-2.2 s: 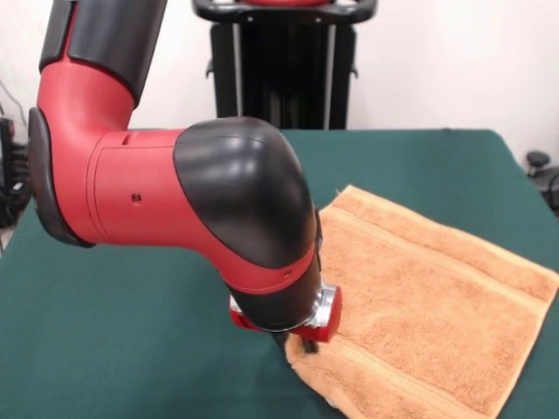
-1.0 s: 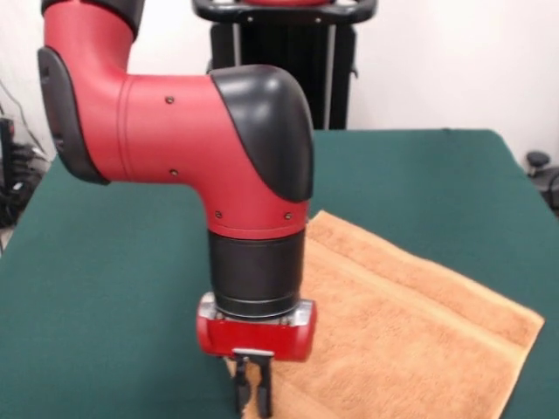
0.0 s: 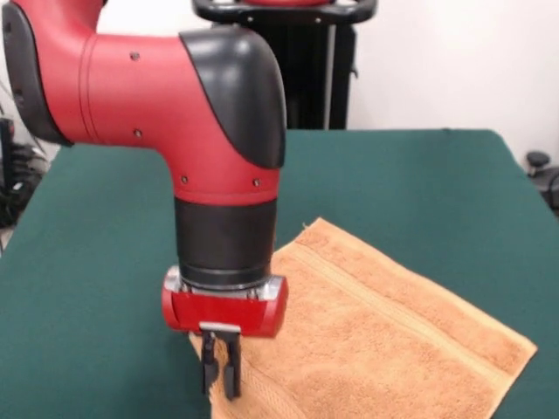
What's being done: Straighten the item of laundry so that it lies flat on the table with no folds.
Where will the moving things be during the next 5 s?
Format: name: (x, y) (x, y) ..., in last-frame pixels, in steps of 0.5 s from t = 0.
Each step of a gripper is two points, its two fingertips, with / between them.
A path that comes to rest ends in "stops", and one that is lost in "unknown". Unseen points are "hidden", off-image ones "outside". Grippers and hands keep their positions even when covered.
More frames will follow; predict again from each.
orange towel: (351, 342) (320, 341) (286, 333) (261, 326) (252, 326) (266, 346) stops
gripper: (222, 401)/(222, 401) (217, 307)/(216, 307) (204, 257)/(204, 257) (199, 224)/(198, 224) (214, 124)/(168, 115) (169, 26)/(118, 14) (150, 34)/(96, 23) (159, 155)/(107, 144) (189, 234)/(143, 224) (209, 281)/(167, 271) (178, 291)/(177, 291)

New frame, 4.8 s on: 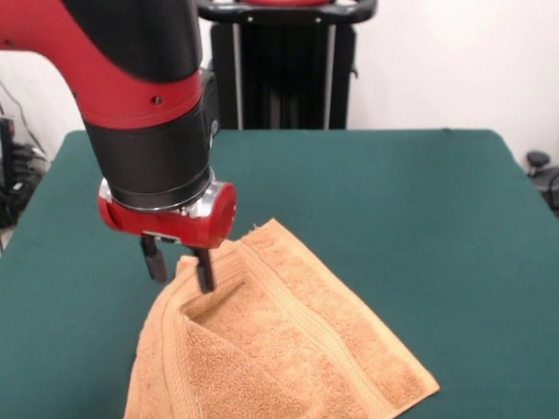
gripper: (198, 293)/(167, 285) (176, 290)/(176, 290) (178, 292)/(178, 292) (176, 302)/(176, 302) (173, 313)/(167, 312) (193, 323)/(156, 313) (197, 321)/(160, 312) (202, 326)/(166, 317) (209, 357)/(175, 348) stops

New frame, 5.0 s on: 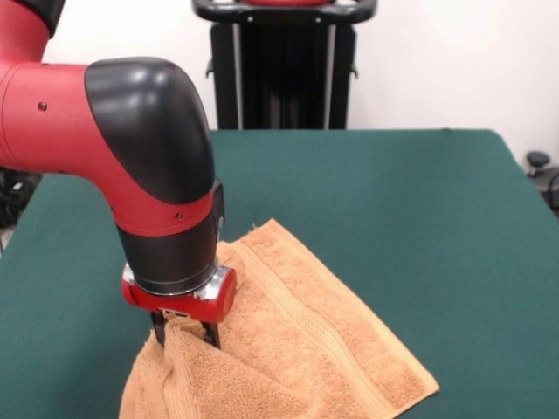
gripper: (207, 358)/(172, 349) (189, 322)/(152, 312) (169, 292)/(129, 282) (157, 292)/(117, 281) (147, 298)/(107, 287) (135, 301)/(98, 289) (136, 304)/(100, 293) (142, 312)/(106, 301) (145, 351)/(109, 340) (166, 377)/(132, 367) (150, 377)/(150, 377)

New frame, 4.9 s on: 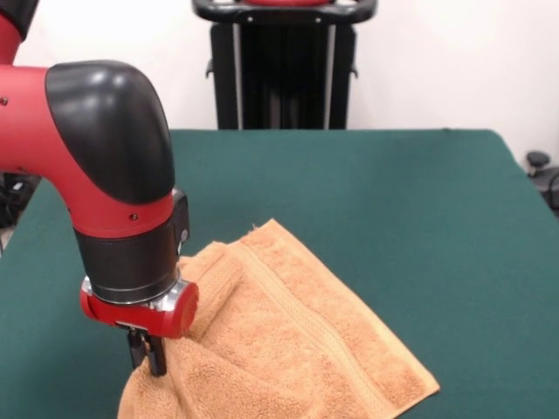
orange towel: (264, 347) (264, 347) (264, 347) (265, 345) (262, 343) (257, 340) (250, 336) (240, 330) (233, 330) (219, 331) (196, 333)
gripper: (153, 376)/(146, 374) (150, 378)/(150, 378) (151, 376)/(151, 375) (159, 364)/(159, 364) (159, 351)/(159, 351) (162, 336)/(162, 336) (146, 311)/(146, 311) (142, 299)/(142, 299) (128, 306)/(128, 306) (112, 311)/(112, 311) (75, 315)/(75, 315)

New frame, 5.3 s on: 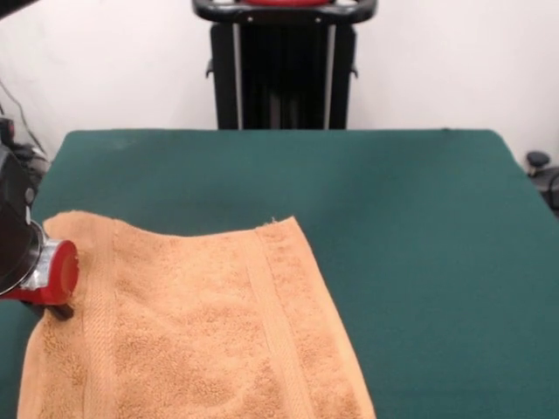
orange towel: (182, 335) (177, 340) (178, 344) stops
gripper: (58, 319)/(58, 319) (54, 323)/(47, 322) (76, 321)/(37, 321) (90, 311)/(48, 313) (160, 323)/(116, 328) (213, 380)/(172, 382) (207, 405)/(165, 406) (206, 408)/(165, 408) (207, 406)/(166, 407) (216, 380)/(175, 388) (249, 310)/(211, 315)

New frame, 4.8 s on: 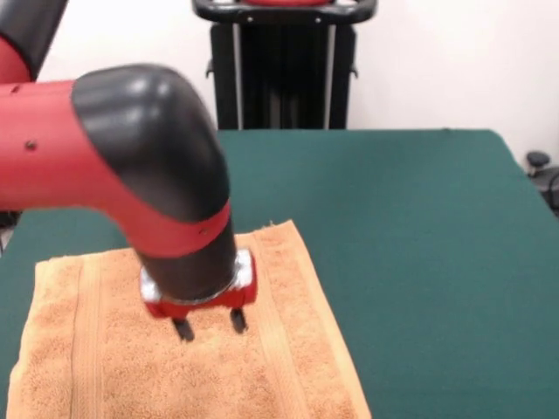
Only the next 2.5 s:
gripper: (236, 340)/(197, 346) (259, 279)/(223, 283) (260, 257)/(225, 259) (280, 259)/(242, 261) (290, 319)/(249, 319) (268, 372)/(226, 368)

